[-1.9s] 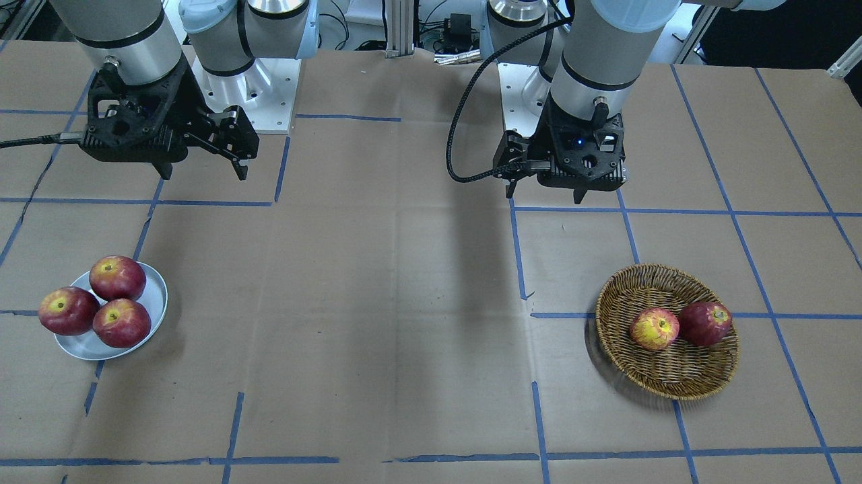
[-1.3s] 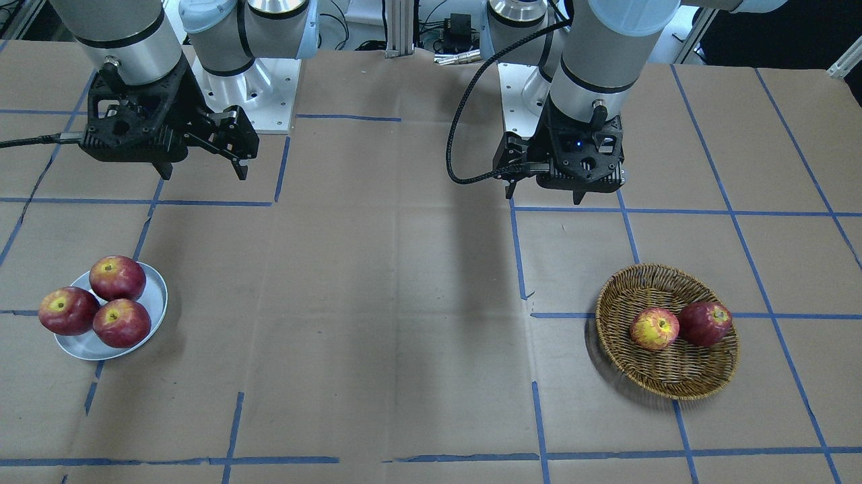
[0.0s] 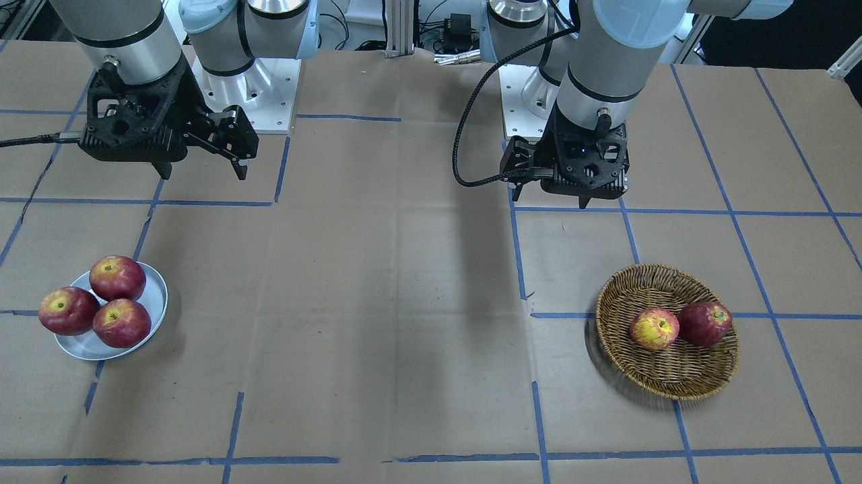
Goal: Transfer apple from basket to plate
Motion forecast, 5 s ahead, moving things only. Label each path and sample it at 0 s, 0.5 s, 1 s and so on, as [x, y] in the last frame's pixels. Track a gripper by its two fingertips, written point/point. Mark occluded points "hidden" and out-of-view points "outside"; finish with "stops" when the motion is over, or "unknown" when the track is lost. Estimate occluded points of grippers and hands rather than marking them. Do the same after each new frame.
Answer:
yellow-red apple: [655, 328] [655, 328] [655, 328] [655, 328] [655, 328] [655, 328] [655, 329] [649, 329] [579, 312] [490, 301] [420, 298]
robot's left gripper: [579, 205]/[519, 197] [643, 244]/[585, 225] [684, 304]/[631, 275] [692, 331]/[646, 300] [694, 346]/[650, 313] [684, 350]/[642, 318] [670, 341]/[631, 310] [663, 340]/[637, 320] [612, 322]/[582, 308] [496, 300]/[465, 292] [423, 306]/[393, 300]

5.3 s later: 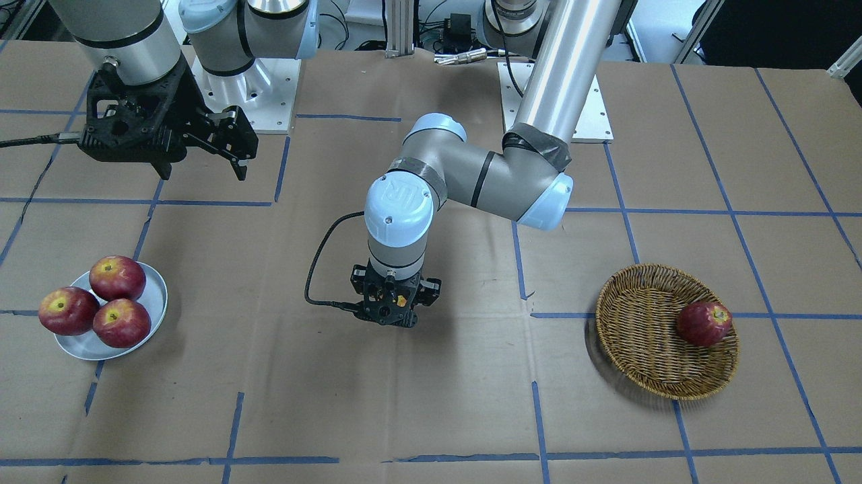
yellow-red apple: [395, 300] [394, 305] [393, 309] [393, 309] [393, 309] [393, 309] [393, 309] [393, 309] [393, 309] [389, 309] [324, 299]
robot's left gripper: [410, 305]/[381, 300] [406, 310]/[376, 305] [416, 306]/[368, 297] [466, 277]/[411, 267] [554, 195]/[492, 189] [573, 147]/[509, 142] [573, 144]/[509, 138] [574, 148]/[510, 140] [584, 156]/[521, 150] [594, 161]/[532, 156] [592, 165]/[531, 160]
robot's right gripper: [241, 175]/[173, 175] [242, 175]/[173, 175] [241, 175]/[173, 174] [242, 175]/[173, 175] [244, 178]/[176, 177] [303, 201]/[237, 200] [398, 248]/[337, 245] [421, 284]/[367, 281] [420, 302]/[370, 301] [418, 309]/[371, 307] [409, 313]/[379, 311]

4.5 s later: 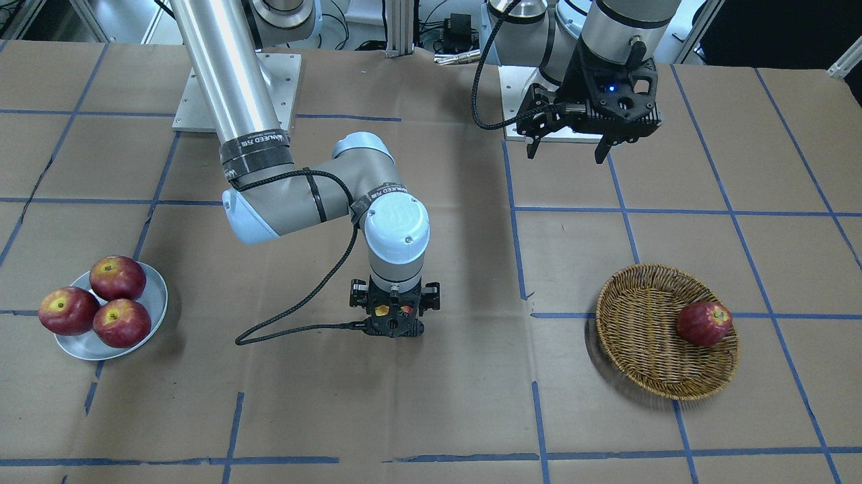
yellow-red apple: [393, 309] [328, 300] [263, 291] [195, 282] [100, 277] [69, 287] [72, 295] [77, 293] [83, 292] stops
robot's right gripper: [418, 309]/[371, 307] [410, 313]/[379, 311] [367, 300]/[334, 299] [214, 278]/[175, 280] [105, 266]/[68, 274] [98, 288]/[61, 295] [101, 293]/[65, 301] [110, 291]/[60, 302] [105, 284]/[44, 297] [128, 243]/[60, 257] [226, 195]/[160, 201]

